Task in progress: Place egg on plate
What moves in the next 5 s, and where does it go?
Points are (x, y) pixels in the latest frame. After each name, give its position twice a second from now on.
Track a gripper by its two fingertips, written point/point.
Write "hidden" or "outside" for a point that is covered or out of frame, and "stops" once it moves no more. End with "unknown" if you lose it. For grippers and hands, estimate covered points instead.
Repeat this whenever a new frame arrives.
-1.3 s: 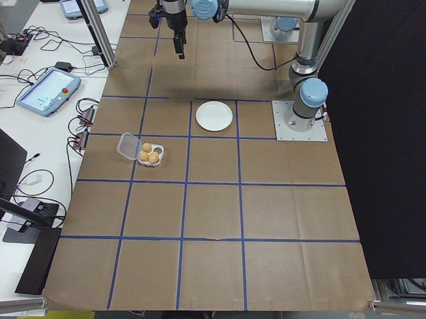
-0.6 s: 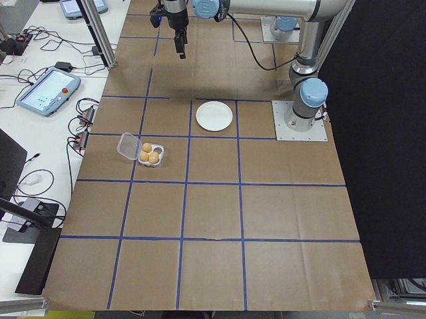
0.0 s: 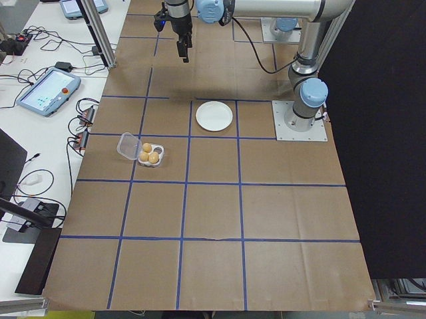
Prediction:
robot's left gripper: (186, 62)/(190, 49) (184, 83)/(187, 69) (172, 126)/(175, 109) (159, 156)/(163, 139) (160, 166)/(162, 149) (156, 169)/(159, 152) (154, 168)/(157, 152) (152, 168)/(155, 151) (151, 167)/(154, 151) (151, 167)/(154, 151) (153, 166)/(155, 154)

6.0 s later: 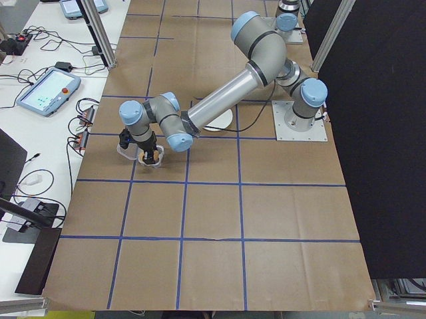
brown egg: (154, 156) (175, 135) (196, 114) (202, 109) (201, 112) (200, 116) (200, 116) hidden hidden hidden hidden
robot's left gripper: (154, 161)/(155, 155) (167, 144)/(167, 138) (196, 116)/(195, 112) (212, 111)/(210, 107) (213, 119)/(208, 106) (204, 118)/(201, 103) (182, 130)/(187, 115) (156, 144)/(171, 132) (140, 152)/(159, 146) (136, 152)/(155, 150) (132, 154)/(151, 153)

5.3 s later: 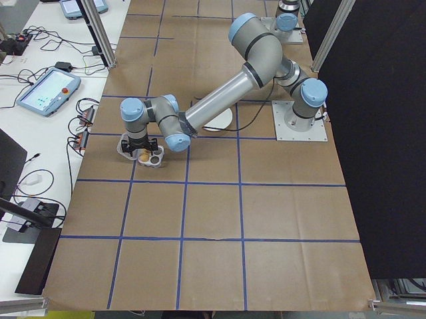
brown egg: (144, 156) (144, 156) (143, 157) (148, 152) (163, 140) (178, 129) (197, 124) (215, 118) (216, 120) (217, 123) (218, 126)
robot's left gripper: (132, 155)/(151, 154) (137, 160)/(151, 159) (141, 159)/(147, 159) (143, 157)/(143, 157) (154, 144)/(154, 144) (183, 126)/(183, 126) (205, 122)/(212, 110) (207, 123)/(214, 109) (187, 124)/(191, 109) (161, 140)/(161, 124) (147, 153)/(146, 137)

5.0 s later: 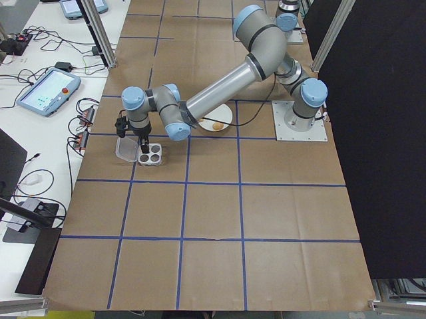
brown egg: (144, 148) (144, 148) (144, 148) (145, 148) (145, 148) (149, 142) (156, 130) (177, 122) (198, 113) (214, 106) (210, 109)
robot's left gripper: (147, 153)/(146, 137) (145, 156)/(144, 142) (145, 156)/(145, 143) (145, 154)/(145, 145) (146, 150)/(146, 149) (147, 146)/(147, 146) (158, 131)/(158, 131) (186, 113)/(186, 113) (211, 104)/(211, 104) (217, 113)/(211, 100) (212, 111)/(206, 97)

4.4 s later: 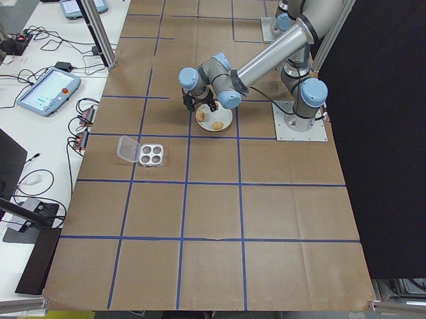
robot's left gripper: (217, 111)/(212, 101) (214, 112)/(207, 98) (201, 100)/(196, 85) (192, 75)/(191, 60) (189, 57)/(191, 43) stops

